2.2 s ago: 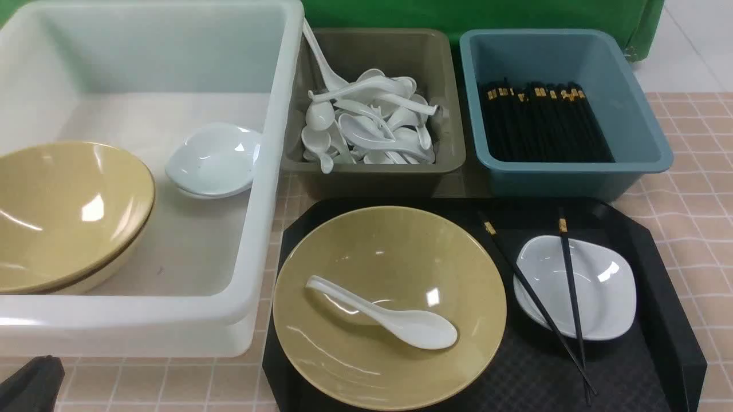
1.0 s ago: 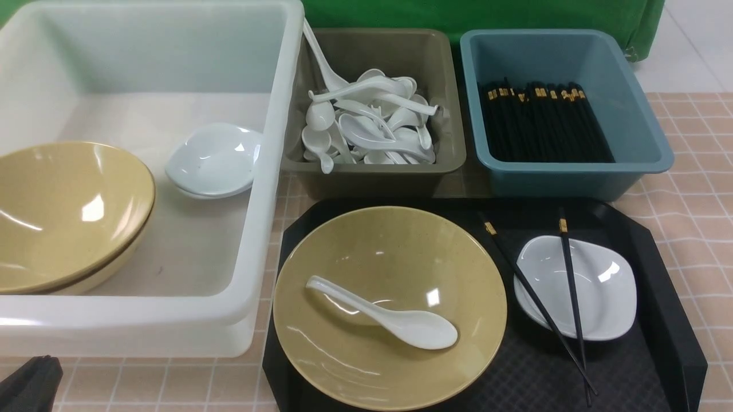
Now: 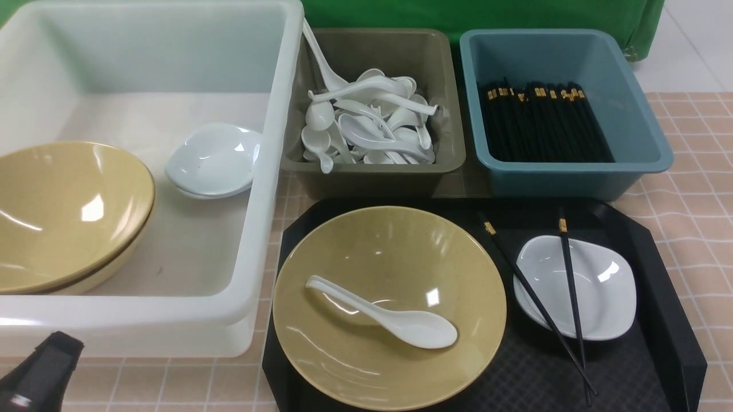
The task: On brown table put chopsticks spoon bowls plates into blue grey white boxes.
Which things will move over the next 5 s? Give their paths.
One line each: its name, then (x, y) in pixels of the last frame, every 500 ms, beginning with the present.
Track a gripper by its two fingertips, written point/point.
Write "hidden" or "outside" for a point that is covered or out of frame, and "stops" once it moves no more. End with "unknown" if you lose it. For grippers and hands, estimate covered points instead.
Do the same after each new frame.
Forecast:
black chopstick with gold band: (575, 307) (575, 307) (575, 307) (575, 307) (575, 307) (575, 307) (584, 307) (613, 296) (616, 206) (572, 87) (555, 90)
robot's left gripper: (72, 351)/(72, 351) (79, 334)/(79, 334) (80, 265)/(80, 265) (157, 263)/(157, 264) (312, 317)/(313, 317) (306, 329)/(306, 329) (311, 317)/(311, 317) (310, 315)/(310, 316) (340, 265)/(340, 265) (316, 157)/(316, 158) (338, 102)/(338, 103)
robot's right gripper: outside outside outside (723, 266)/(727, 264) (591, 290)/(609, 279) (568, 276)/(616, 263) (557, 285)/(591, 278) (578, 292)/(585, 290) (600, 191)/(607, 188) (541, 20)/(549, 19) (534, 77)/(555, 77)

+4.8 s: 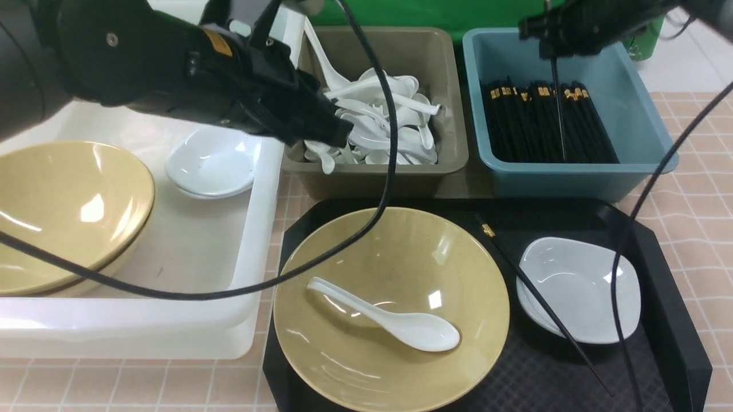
black chopstick with gold band: (554, 73) (556, 114) (557, 122) stops
black chopstick with gold band: (543, 304) (543, 304) (543, 304) (543, 304) (547, 302) (551, 286) (558, 215) (554, 105) (554, 124) stops
robot's left gripper: (327, 118)/(328, 118) (340, 126)/(340, 126) (333, 151)/(333, 151) (335, 152)/(335, 152) (335, 152)/(335, 153) (335, 152)/(335, 153) (346, 128)/(346, 128) outside outside (246, 134)/(246, 134) (216, 216)/(216, 216)
robot's right gripper: (543, 46)/(551, 46) (549, 84)/(584, 77) (524, 265)/(553, 244) (519, 297)/(548, 276) (528, 292)/(552, 274) (536, 296)/(548, 288) (548, 184)/(554, 180) (551, 19)/(559, 18) (532, 95)/(565, 88) (454, 138)/(477, 117) (377, 294)/(386, 259)

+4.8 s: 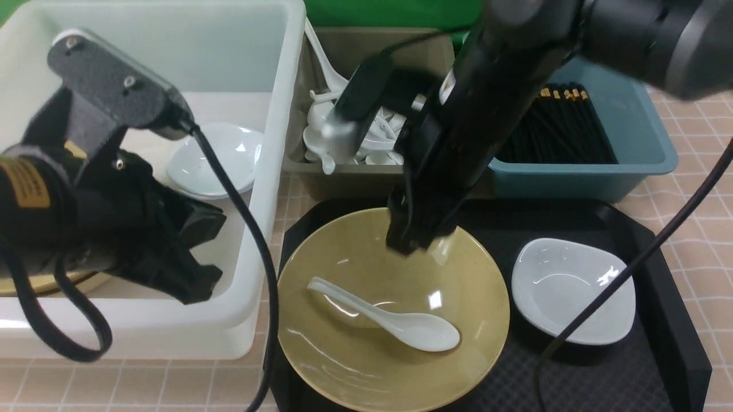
white soup spoon: (389, 317) (389, 317) (388, 311) (412, 153) (400, 128) (396, 113) stops
large tan bowl: (389, 307) (389, 307) (389, 307) (389, 307) (389, 307) (389, 307) (389, 307) (392, 306) (399, 304) (412, 291) (411, 248)
robot's left gripper: (212, 220)/(213, 221) (221, 194)/(221, 195) (219, 193)/(219, 193) (206, 193)/(207, 193) (265, 207)/(265, 207) (254, 136)/(255, 137) (327, 152)/(329, 154) (324, 194)/(361, 216) (339, 206)/(371, 225) (382, 245)/(386, 247) (352, 174)/(354, 175)
robot's right gripper: (399, 244)/(411, 212) (360, 317)/(371, 279) (348, 317)/(355, 296) (365, 152)/(371, 141) (356, 18)/(370, 10) (366, 21)/outside (469, 86)/(472, 84) (547, 132)/(549, 128) (537, 139)/(539, 136) (537, 138)/(539, 135) (529, 123)/(531, 120)

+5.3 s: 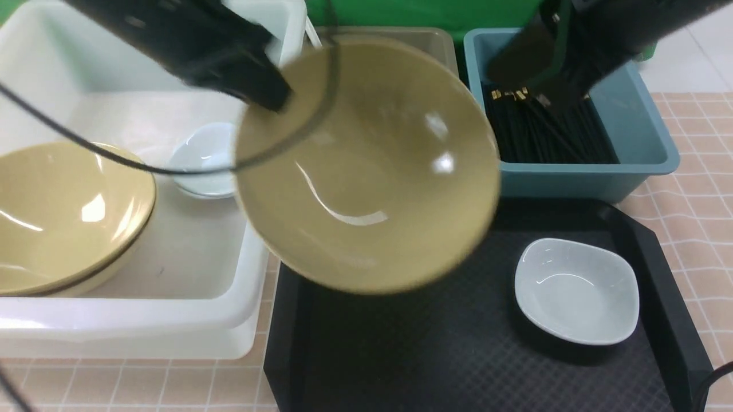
large tan bowl: (368, 165) (71, 94) (48, 180) (46, 200) (45, 208) stops
small white dish: (576, 292) (576, 292) (576, 292) (576, 292) (576, 292) (576, 292) (576, 292) (576, 292) (557, 273) (463, 179) (368, 85)
robot's left gripper: (285, 103)/(287, 103) outside outside outside outside (155, 107)/(169, 107) (463, 192)/(464, 193) (501, 228)/(533, 249) (529, 260)/(570, 284) (558, 258)/(561, 260) (393, 51)/(394, 51)
robot's right gripper: (497, 82)/(499, 78) (419, 93)/(421, 87) (418, 108)/(420, 103) (421, 109)/(423, 103) (427, 111)/(429, 104) (486, 106)/(491, 99) (650, 160)/(657, 154) (695, 208)/(703, 201) (695, 198)/(704, 190) (671, 208)/(679, 198) (646, 148)/(653, 137)

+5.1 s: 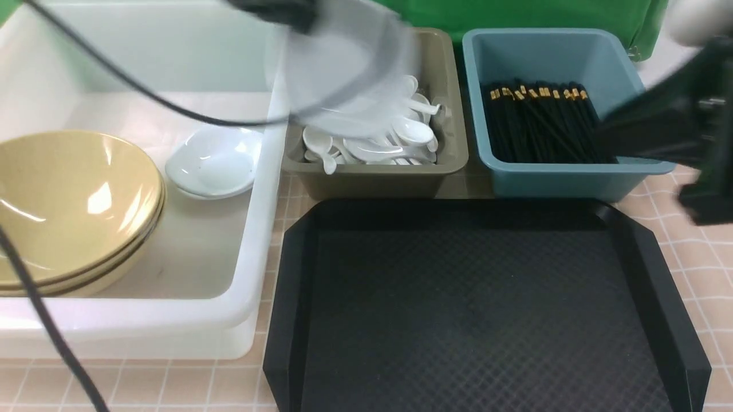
small white dish: (349, 66) (204, 98) (213, 121) (205, 144) (215, 156) stops
robot's left gripper: (310, 24)/(311, 24) (171, 71)/(171, 71) (186, 96)/(186, 96) (172, 108)/(196, 113) outside outside outside outside outside stops
robot's right gripper: (603, 141)/(608, 132) (337, 108)/(339, 102) (319, 91)/(321, 85) (324, 100)/(326, 94) (334, 103)/(336, 97) (392, 82)/(396, 73) (558, 96)/(562, 85) (705, 144)/(712, 131) (708, 185)/(715, 172) (710, 182)/(717, 167) outside

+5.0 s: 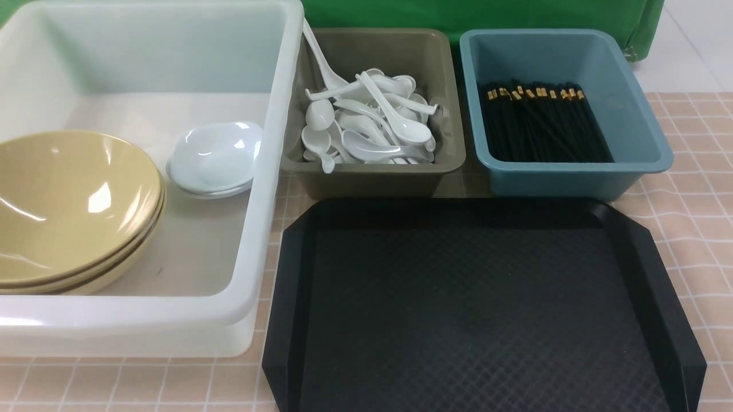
robot's left gripper: outside outside outside outside outside outside (59, 369)/(60, 369) stops

